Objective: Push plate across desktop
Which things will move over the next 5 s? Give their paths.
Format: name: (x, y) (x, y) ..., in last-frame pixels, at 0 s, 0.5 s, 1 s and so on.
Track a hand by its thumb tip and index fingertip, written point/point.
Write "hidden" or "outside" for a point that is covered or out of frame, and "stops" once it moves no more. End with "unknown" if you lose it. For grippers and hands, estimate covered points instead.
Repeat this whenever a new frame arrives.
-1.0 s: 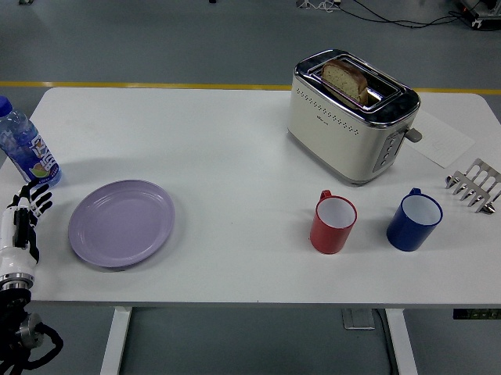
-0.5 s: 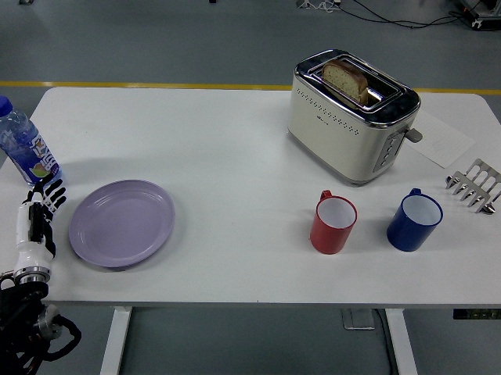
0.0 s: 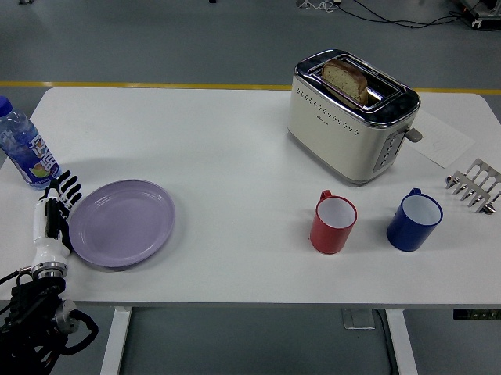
purple plate: (121, 223) (136, 219) (155, 212) (180, 211) (202, 213) (213, 215) (220, 216) (231, 219) stops
black and white robot hand: (54, 180)/(69, 172) (67, 176)/(82, 167) (89, 170)/(105, 162) (118, 167)/(135, 160) (142, 166)/(160, 159) (156, 164)/(173, 159) (163, 162)/(181, 157) (173, 163)/(191, 158) (162, 154)/(181, 148) (145, 124)/(170, 124) (55, 129)/(83, 129)

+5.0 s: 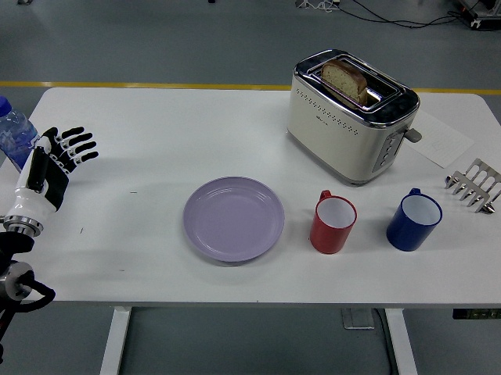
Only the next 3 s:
black and white robot hand: (55, 129)/(83, 129) (0, 144)/(18, 141) (0, 153)/(6, 148) (0, 157)/(8, 151) (0, 162)/(12, 157) (0, 171)/(22, 166) (0, 168)/(26, 164)

